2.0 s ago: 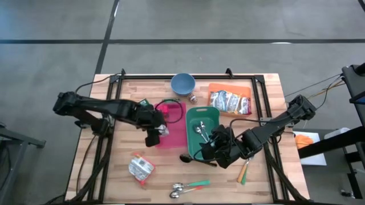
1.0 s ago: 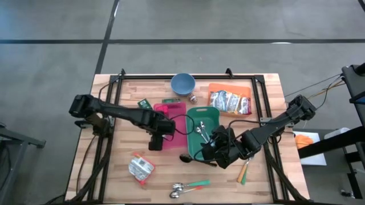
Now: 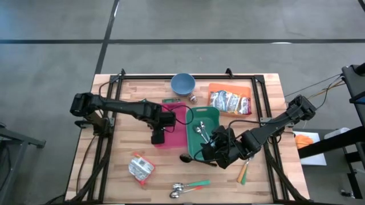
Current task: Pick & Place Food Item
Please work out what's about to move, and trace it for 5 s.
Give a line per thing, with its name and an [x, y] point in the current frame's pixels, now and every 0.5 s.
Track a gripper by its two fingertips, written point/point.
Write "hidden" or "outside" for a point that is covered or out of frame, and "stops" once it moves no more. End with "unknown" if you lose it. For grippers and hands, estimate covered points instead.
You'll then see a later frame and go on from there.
robot's left gripper: [160, 125]/[161, 132] [160, 126]/[161, 133] [159, 123]/[161, 135] [159, 121]/[162, 135] [158, 123]/[161, 138] [154, 127]/[156, 141] [153, 128]/[152, 143] stops
robot's right gripper: [201, 144]/[210, 137] [201, 144]/[209, 137] [201, 145]/[210, 138] [201, 145]/[209, 138] [203, 148]/[212, 143] [213, 152]/[224, 149] [228, 161]/[240, 160] [234, 166]/[246, 164] [237, 170]/[249, 169] [235, 170]/[246, 169] [234, 170]/[245, 168]

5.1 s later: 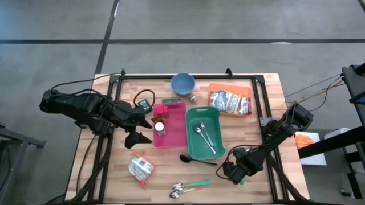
orange-handled spoon: hidden hidden [244, 163] [243, 162] [240, 158] [237, 151] [229, 136] [214, 121] [206, 122] [204, 128] [203, 131]
robot's right gripper: [234, 170]/[245, 168] [235, 169]/[241, 168] [235, 165]/[237, 165] [234, 164]/[235, 164] [238, 161]/[239, 161] [243, 155]/[244, 155] [230, 142]/[232, 141] [211, 123]/[212, 123] [204, 127]/[205, 126] [202, 134]/[203, 134] [202, 137]/[203, 136]

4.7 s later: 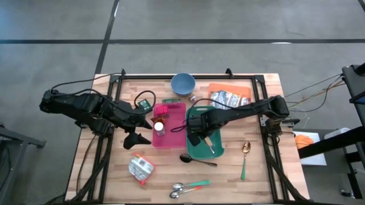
robot's right gripper: [202, 135]/[203, 134] [203, 137]/[204, 137] [204, 138]/[204, 138] [203, 139]/[205, 138] [200, 141]/[207, 138] [199, 142]/[207, 138] [197, 138]/[205, 135] [214, 138]/[223, 136] [230, 152]/[241, 150] [235, 161]/[245, 160] [236, 161]/[246, 160]

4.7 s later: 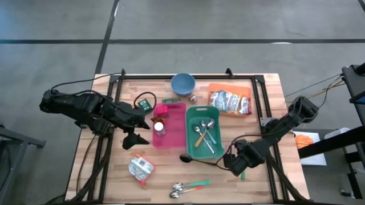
gold spoon with green handle: [245, 161] [245, 161] [245, 161] [242, 161] [238, 160] [237, 157] [239, 151] [231, 136] [214, 127] [210, 128] [205, 131]
robot's right gripper: [235, 162]/[245, 161] [236, 161]/[245, 160] [237, 159]/[246, 158] [240, 158]/[241, 158] [239, 158]/[239, 158] [240, 155]/[240, 155] [242, 149]/[242, 149] [226, 133]/[227, 133] [208, 123]/[208, 123] [205, 129]/[206, 129] [203, 132]/[203, 132]

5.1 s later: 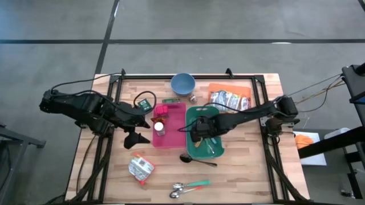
gold spoon with green handle: [204, 132] [204, 135] [204, 137] [204, 138] stops
robot's left gripper: [150, 128]/[150, 142] [150, 128]/[150, 142] [149, 128]/[149, 142] [149, 128]/[149, 142] [149, 128]/[149, 142] [149, 128]/[149, 142] [150, 128]/[149, 142] [153, 123]/[152, 138] [155, 122]/[153, 138] [154, 116]/[157, 129] [158, 111]/[165, 119]
robot's right gripper: [204, 133]/[204, 133] [203, 136]/[204, 136] [205, 139]/[205, 139] [205, 139]/[205, 139] [205, 140]/[205, 140] [200, 143]/[205, 140] [194, 138]/[201, 133] [198, 134]/[206, 131] [198, 119]/[206, 117] [200, 91]/[207, 88] [197, 99]/[201, 95]

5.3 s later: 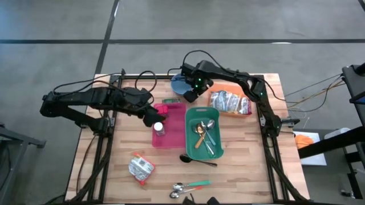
robot's right gripper: [194, 100]/[199, 96] [193, 102]/[198, 99] [192, 102]/[196, 99] [192, 103]/[197, 99] [192, 102]/[197, 98] [192, 103]/[198, 97] [185, 103]/[193, 96] [187, 104]/[195, 97] [189, 104]/[197, 97] [191, 103]/[194, 100] [193, 101]/[193, 101]

